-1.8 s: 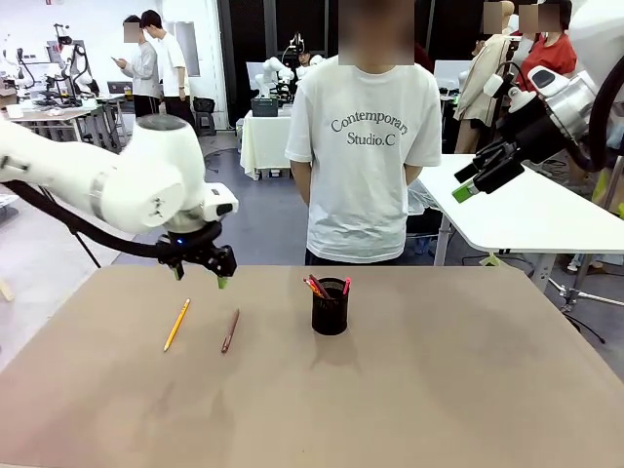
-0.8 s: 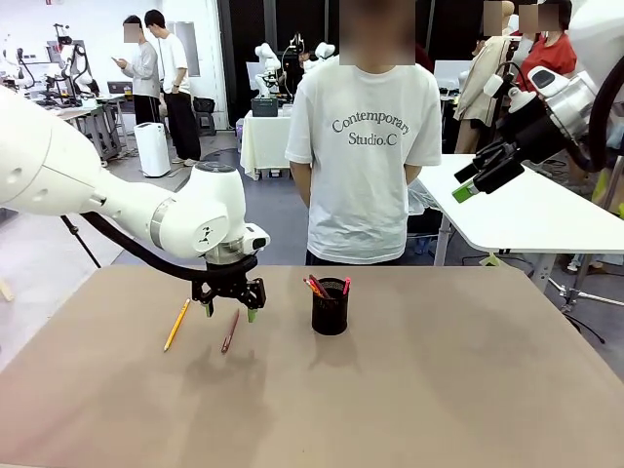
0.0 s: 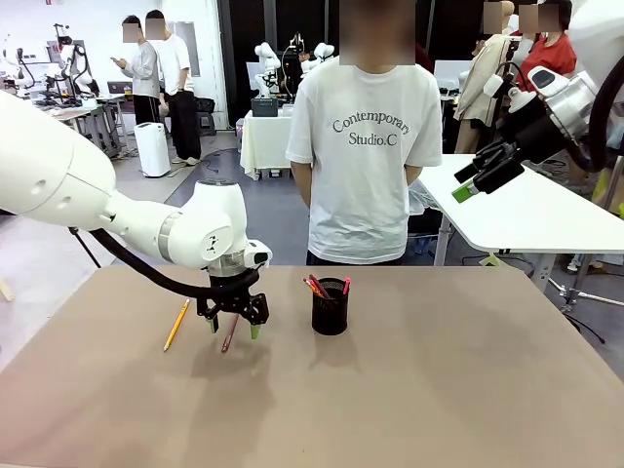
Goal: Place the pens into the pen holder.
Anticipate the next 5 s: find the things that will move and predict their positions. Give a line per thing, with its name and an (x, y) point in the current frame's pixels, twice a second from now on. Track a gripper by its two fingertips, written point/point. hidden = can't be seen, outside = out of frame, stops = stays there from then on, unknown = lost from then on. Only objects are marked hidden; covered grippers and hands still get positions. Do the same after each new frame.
dark red pen: (230, 331) (230, 331) (230, 331) (230, 331) (230, 327) (231, 317) (232, 307) (250, 281) (246, 264) (250, 267) (282, 269)
robot's left gripper: (254, 337)/(217, 331) (252, 330)/(216, 325) (256, 324)/(221, 319) (250, 324)/(224, 321) (241, 324)/(233, 322) (238, 324)/(234, 323) (241, 303)/(237, 302) (264, 270)/(261, 270) (257, 247)/(256, 247) (260, 255)/(258, 255) (296, 257)/(296, 257)

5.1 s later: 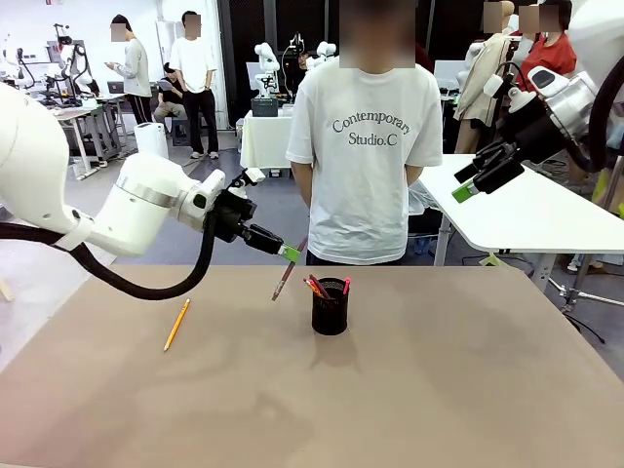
dark red pen: (290, 269) (280, 253) (305, 242) (316, 246) (328, 246) (332, 253) (333, 254) (333, 254) (338, 299) stops
robot's left gripper: (298, 258)/(298, 257) (284, 240)/(286, 239) (308, 232)/(309, 230) (321, 234)/(322, 232) (331, 235)/(332, 233) (334, 245)/(335, 244) (336, 247)/(337, 246) (336, 248)/(337, 246) (334, 252)/(340, 244) (328, 257)/(338, 243) (328, 260)/(338, 246)

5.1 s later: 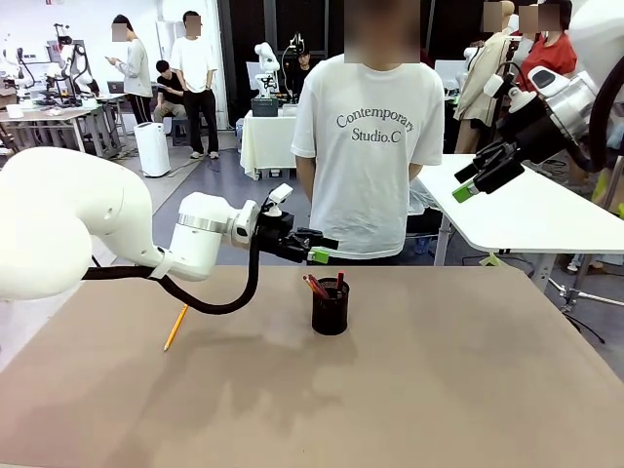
robot's left gripper: (329, 260)/(339, 246) (319, 249)/(325, 237) (286, 248)/(277, 237) (221, 278)/(196, 263) (214, 291)/(180, 283) (216, 291)/(182, 284) (204, 295)/(169, 290) (188, 301)/(153, 299) (196, 307)/(162, 305) (199, 314)/(165, 310) (192, 316)/(174, 314)

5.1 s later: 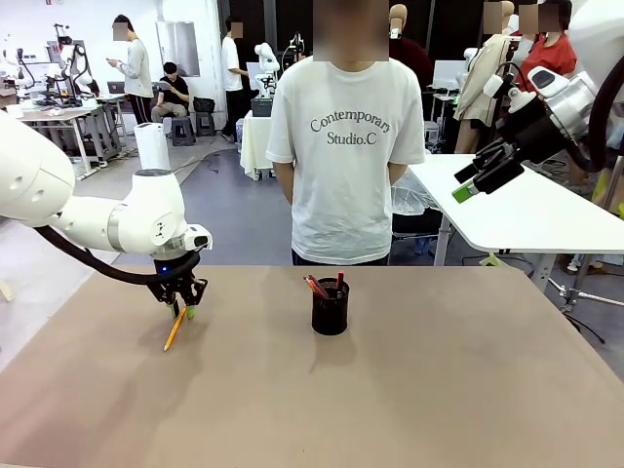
yellow pencil: (176, 325) (177, 325) (185, 298) (196, 273) (206, 250) (216, 237) (227, 230) (255, 211) (283, 209) (293, 211) (296, 216)
robot's left gripper: (190, 316)/(176, 315) (185, 316)/(182, 315) (190, 293)/(187, 293) (213, 256)/(211, 257) (213, 239)/(213, 240) (218, 227)/(218, 228) (232, 217)/(232, 218) (260, 198)/(260, 197) (292, 198)/(292, 196) (295, 203)/(296, 201) (297, 202)/(297, 200)

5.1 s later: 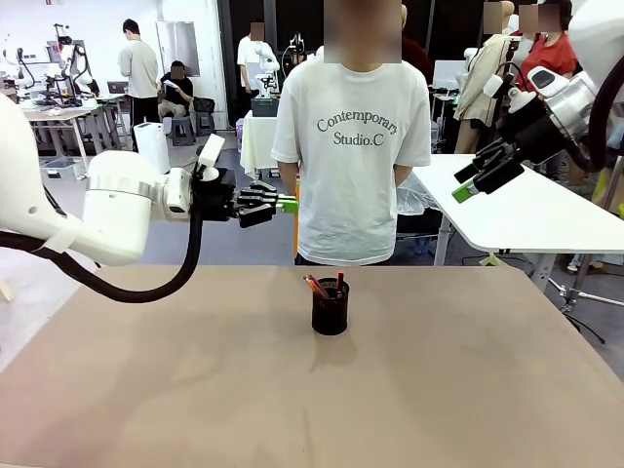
yellow pencil: (296, 217) (315, 226) (323, 233) (331, 240) (329, 276) (326, 297) stops
robot's left gripper: (298, 206)/(298, 204) (315, 218)/(316, 215) (327, 229)/(327, 227) (333, 230)/(334, 228) (335, 240)/(337, 234) (328, 244)/(336, 226) (324, 238)/(334, 214) (324, 239)/(334, 215) (322, 244)/(334, 219) (300, 245)/(316, 221) (265, 231)/(281, 209)

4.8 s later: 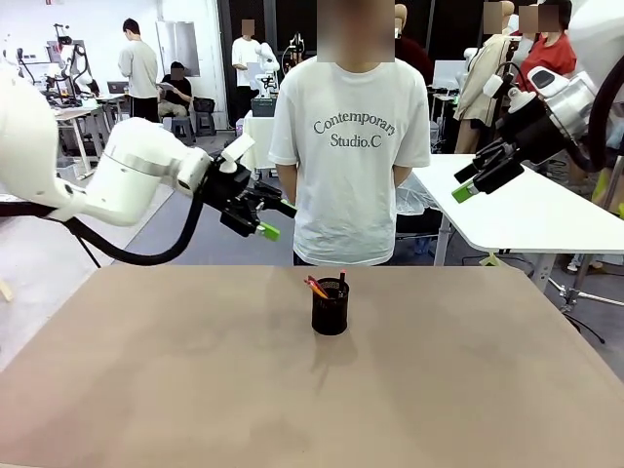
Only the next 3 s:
robot's left gripper: (278, 237)/(295, 214) (247, 229)/(262, 209) (222, 213)/(236, 194) (200, 192)/(211, 175) (191, 188)/(201, 172) stops

